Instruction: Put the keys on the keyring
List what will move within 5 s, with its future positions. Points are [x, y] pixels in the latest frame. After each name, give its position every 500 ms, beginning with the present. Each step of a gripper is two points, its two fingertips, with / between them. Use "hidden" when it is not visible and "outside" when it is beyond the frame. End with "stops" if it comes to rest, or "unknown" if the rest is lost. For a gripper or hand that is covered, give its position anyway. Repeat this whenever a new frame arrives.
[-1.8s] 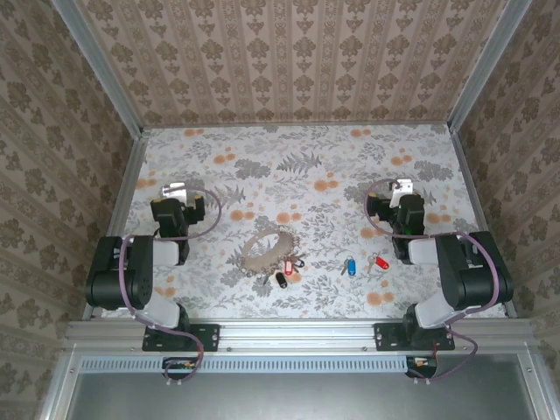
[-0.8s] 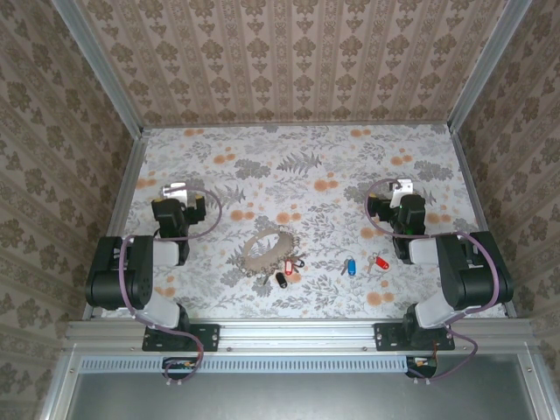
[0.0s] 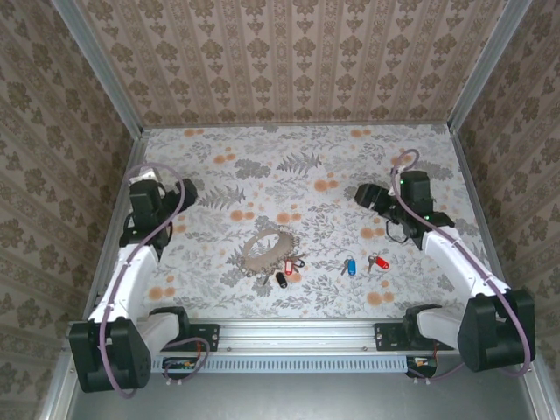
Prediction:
robot's left gripper: [159, 198]/[186, 184] [215, 225]/[236, 220] [231, 238]/[249, 236] [245, 248]/[262, 247] [255, 256]/[271, 256] [238, 240]/[257, 239] [245, 251]/[260, 249] [250, 251]/[260, 250] [254, 250]/[262, 250] stops
robot's right gripper: [358, 192]/[378, 201] [322, 224]/[336, 229] [292, 247]/[305, 250] [292, 246]/[306, 250] [292, 240]/[305, 245] [298, 233]/[312, 238] [296, 239]/[308, 243] [293, 239]/[302, 243] [289, 238]/[298, 242] [290, 237]/[298, 241] [292, 234]/[297, 237]

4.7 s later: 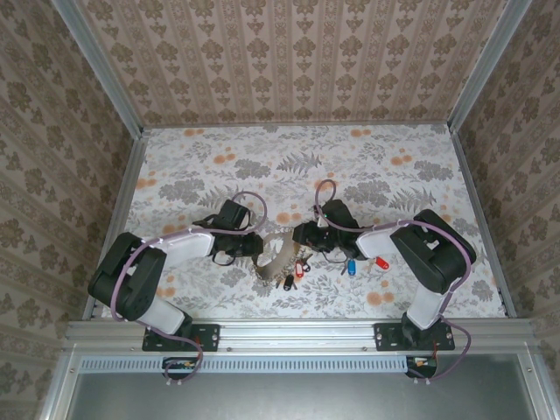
large metal keyring plate: [277, 255] [279, 254] [280, 252] [278, 244] [277, 232] [277, 226] [276, 221] [276, 215] [293, 205] stops
robot's left gripper: [254, 250]/[261, 249] [256, 249]/[261, 248] [256, 248]/[262, 247] [244, 233]/[266, 230] [259, 218]/[266, 217] [264, 213]/[264, 213] [258, 193]/[258, 193] [274, 195]/[274, 195] [289, 185]/[289, 185] stops
robot's right gripper: [291, 237]/[298, 240] [293, 235]/[298, 238] [296, 236]/[297, 237] [297, 223]/[297, 224] [296, 206]/[296, 206] [297, 203]/[297, 204] [329, 183]/[339, 181] [340, 202]/[351, 193] [318, 240]/[322, 232] [289, 250]/[292, 243] [289, 236]/[293, 229]

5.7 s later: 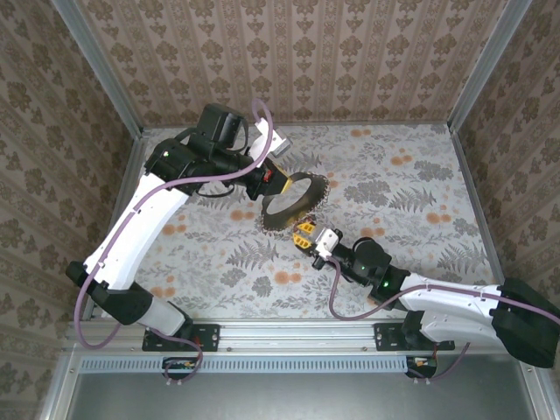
large metal keyring plate: [295, 202] [296, 201] [295, 202] [296, 200] [296, 200] [292, 199] [287, 196] [286, 191] [287, 187] [289, 187] [291, 189]
robot's left gripper: [291, 183]/[291, 183] [291, 183]/[291, 183] [291, 183]/[291, 183] [291, 182]/[291, 182] [291, 182]/[291, 182] [288, 180]/[288, 180] [274, 176]/[274, 176] [274, 172]/[274, 172] [272, 171]/[272, 171] [272, 172]/[275, 173] [278, 177]/[278, 177]
robot's right gripper: [294, 233]/[298, 227] [296, 229]/[300, 223] [295, 227]/[299, 222] [295, 226]/[299, 220] [295, 222]/[298, 218] [297, 220]/[298, 219] [303, 216]/[304, 215] [303, 210]/[303, 209] [309, 205]/[309, 204] [313, 202]/[314, 201] [314, 207]/[314, 206]

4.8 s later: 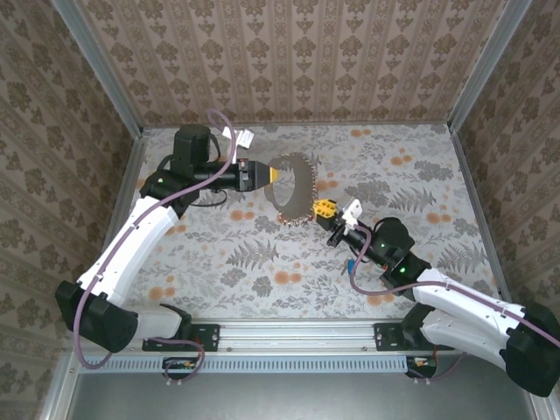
large metal keyring plate: [291, 187] [292, 191] [292, 192] [294, 207] [299, 229] [294, 252] [293, 263] [289, 257] stops
robot's left gripper: [275, 175]/[277, 175] [277, 180]/[277, 180] [276, 180]/[277, 180] [270, 190]/[277, 189] [258, 212]/[267, 210] [239, 206]/[249, 206] [244, 207]/[253, 211] [260, 208]/[265, 214] [261, 204]/[267, 212] [268, 215]/[271, 223] [279, 234]/[280, 240]
robot's right gripper: [313, 204]/[314, 204] [316, 210]/[317, 209] [313, 208]/[313, 207] [314, 205]/[315, 204] [311, 211]/[312, 210] [292, 239]/[292, 238] [293, 242]/[293, 241] [298, 239]/[299, 239] [291, 247]/[291, 246] [290, 253]/[290, 252] [292, 251]/[293, 251]

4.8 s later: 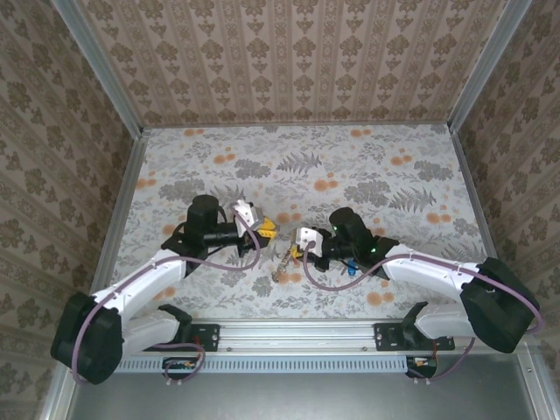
large metal keyring plate: [287, 259] [285, 255] [287, 251] [297, 250] [298, 251] [297, 252] [294, 250] stops
robot's left gripper: [274, 227]/[276, 234] [286, 233]/[287, 240] [295, 238]/[295, 243] [294, 245]/[294, 247] [293, 248]/[293, 251] [289, 241]/[289, 244] [292, 235]/[293, 239] [294, 244]/[294, 248] [296, 240]/[296, 244] [299, 242]/[299, 245] [301, 243]/[301, 243]
robot's right gripper: [292, 252]/[292, 251] [294, 251]/[294, 251] [300, 245]/[300, 244] stops

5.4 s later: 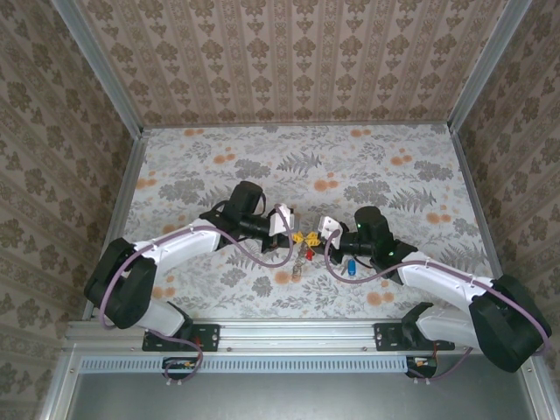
robot's left gripper: [301, 239]/[301, 239] [301, 240]/[301, 241] [302, 240]/[302, 242] [302, 240]/[302, 243] [302, 241]/[302, 241] [297, 233]/[297, 233] [300, 239]/[300, 239] [303, 245]/[303, 245] [304, 253]/[304, 253] stops
robot's right gripper: [307, 240]/[307, 238] [305, 239]/[305, 239] [304, 240]/[304, 240] [305, 241]/[305, 240] [306, 241]/[306, 240] [312, 239]/[315, 230] [317, 234]/[325, 225] [332, 235]/[343, 231] [349, 251]/[360, 252] [347, 255]/[356, 254] [347, 257]/[355, 257]

